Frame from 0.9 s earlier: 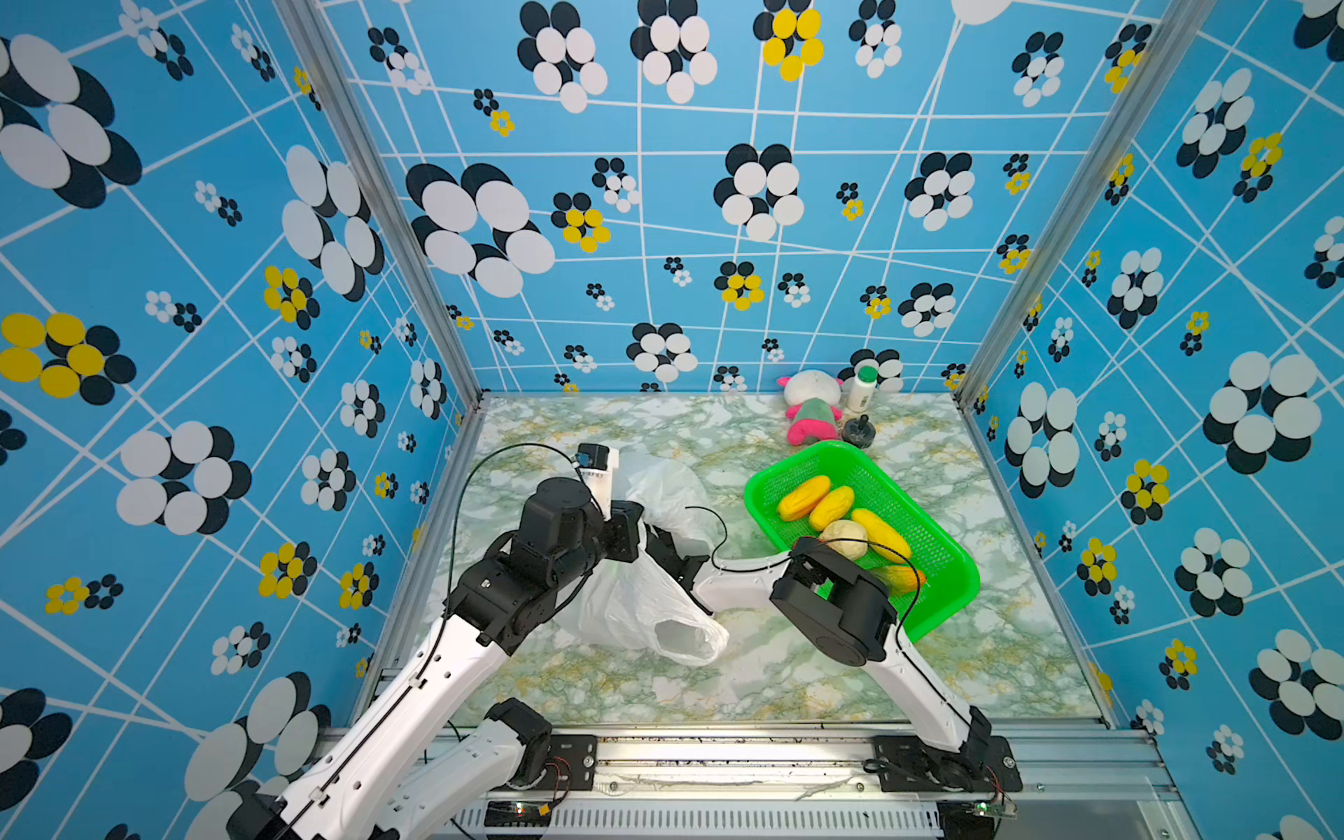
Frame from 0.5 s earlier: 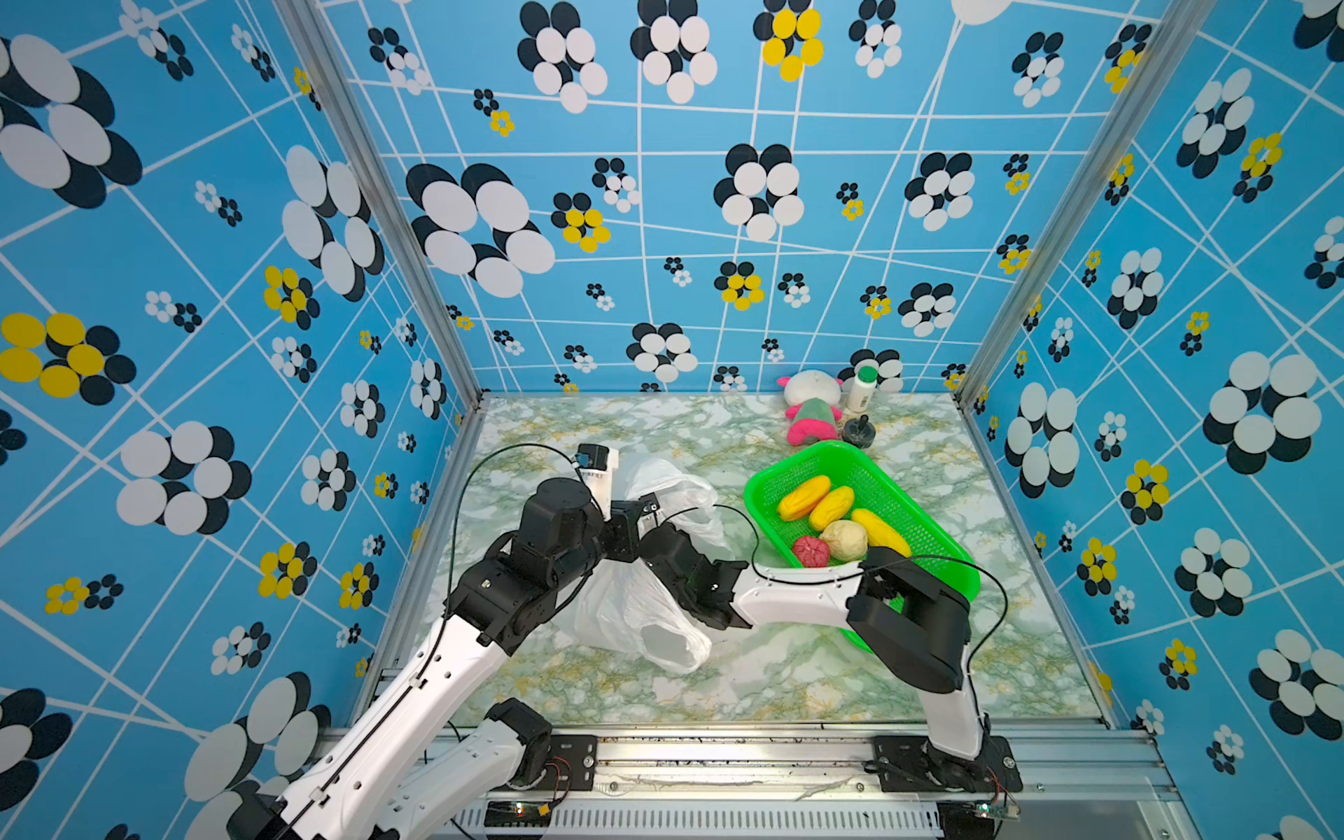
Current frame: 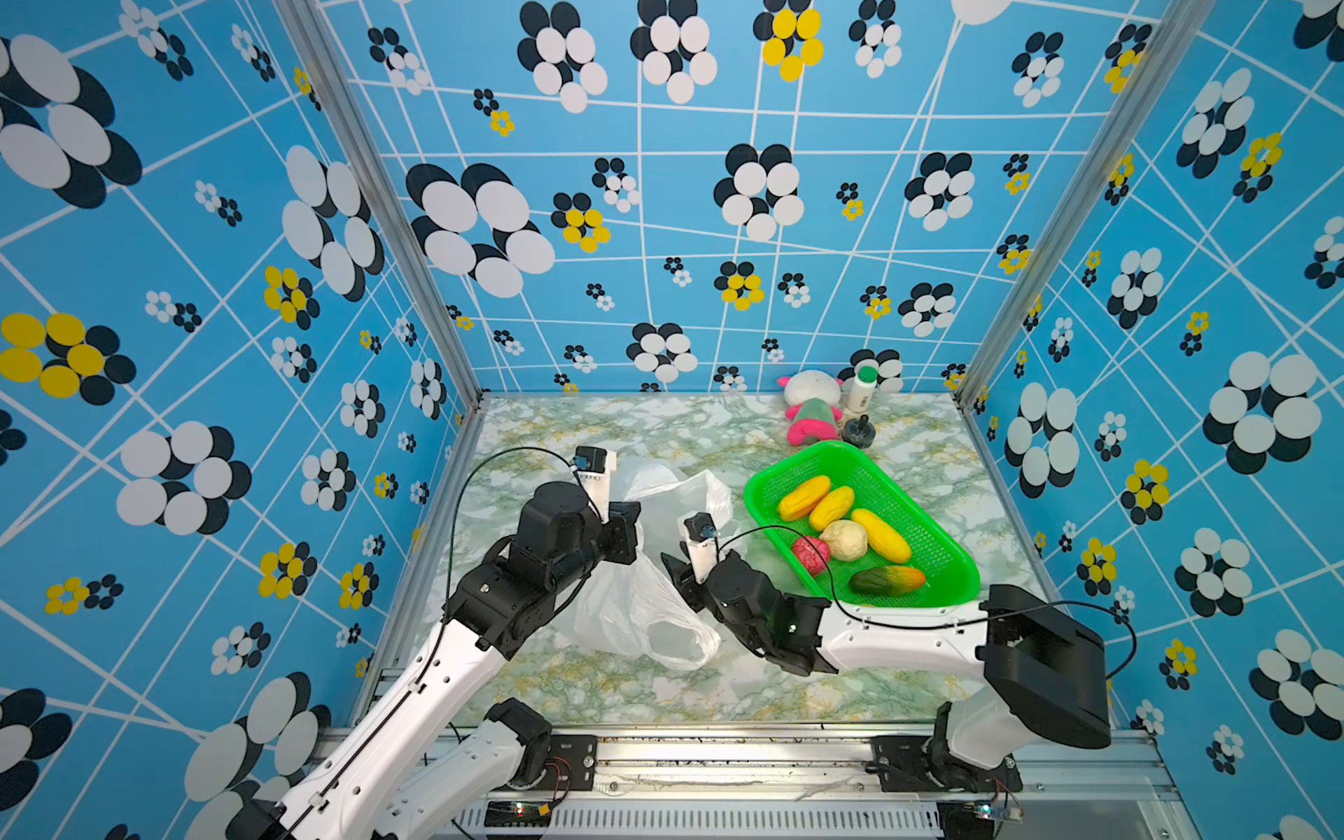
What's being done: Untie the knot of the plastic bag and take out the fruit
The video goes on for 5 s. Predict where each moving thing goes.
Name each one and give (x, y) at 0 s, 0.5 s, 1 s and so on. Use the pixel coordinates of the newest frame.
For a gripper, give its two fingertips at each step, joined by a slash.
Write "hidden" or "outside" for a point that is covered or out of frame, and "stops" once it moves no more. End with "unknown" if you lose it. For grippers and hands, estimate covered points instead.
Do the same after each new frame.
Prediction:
white plastic bag: (645, 565) (657, 569) (680, 574) (687, 571) (677, 572) (674, 575) (671, 575) (668, 575) (672, 579) (667, 580) (653, 563)
robot's left gripper: (639, 507)/(639, 507) (651, 517)/(651, 517) (707, 528)/(708, 528) (691, 508)/(691, 509) (678, 518)/(679, 519) (678, 520)/(678, 520) (681, 522)/(682, 523) (685, 528)/(685, 528) (682, 529)/(682, 529) (662, 519)/(663, 519) (628, 499)/(629, 499)
robot's right gripper: (663, 556)/(680, 546) (689, 570)/(704, 558) (674, 584)/(692, 572) (623, 614)/(651, 596) (575, 626)/(609, 600) (610, 600)/(651, 577) (584, 586)/(628, 561) (583, 573)/(619, 552) (606, 579)/(630, 563) (629, 598)/(651, 578) (662, 625)/(682, 600)

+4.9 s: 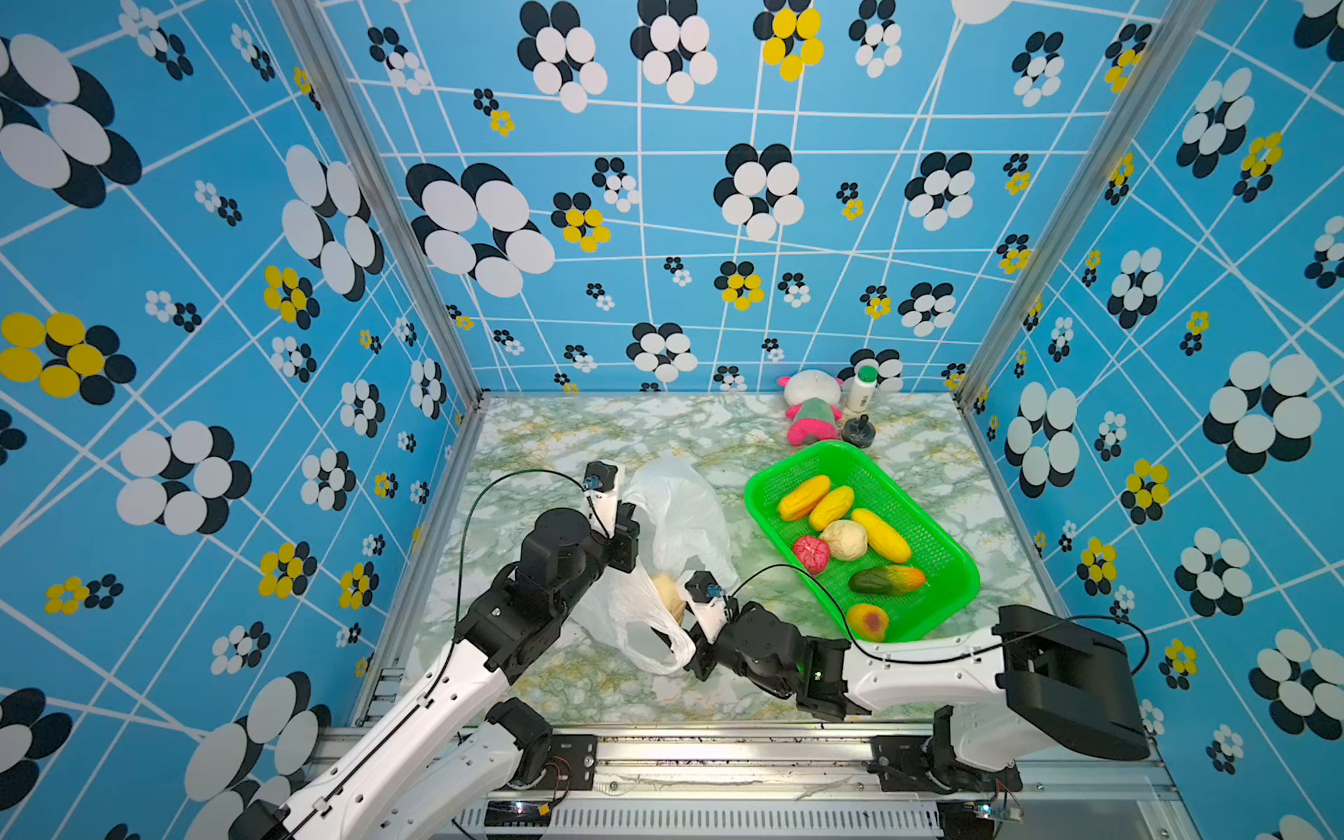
white plastic bag: (655, 565) (645, 554) (638, 549) (603, 522) (601, 504) (603, 508) (599, 505) (596, 501) (603, 486) (617, 462) (628, 443)
cream-colored round fruit: (666, 596) (743, 548) (886, 521) hidden (878, 573) (878, 571) (878, 571) (878, 571) (881, 571) stops
robot's left gripper: (634, 501)/(634, 501) (613, 495)/(614, 495) (614, 496)/(615, 496) (598, 482)/(599, 482) (606, 461)/(607, 461) (595, 452)/(647, 454) (462, 488)/(525, 465) (465, 573)/(517, 541) (486, 551)/(537, 527) (525, 509)/(578, 502) (521, 507)/(573, 502)
robot's right gripper: (653, 625)/(673, 601) (730, 570)/(756, 552) (872, 538)/(900, 548) (870, 556)/(897, 570) (866, 541)/(915, 566) (881, 510)/(932, 535) (896, 477)/(954, 494) (943, 508)/(1002, 533) (910, 513)/(964, 530) (888, 499)/(941, 508) (889, 489)/(942, 499)

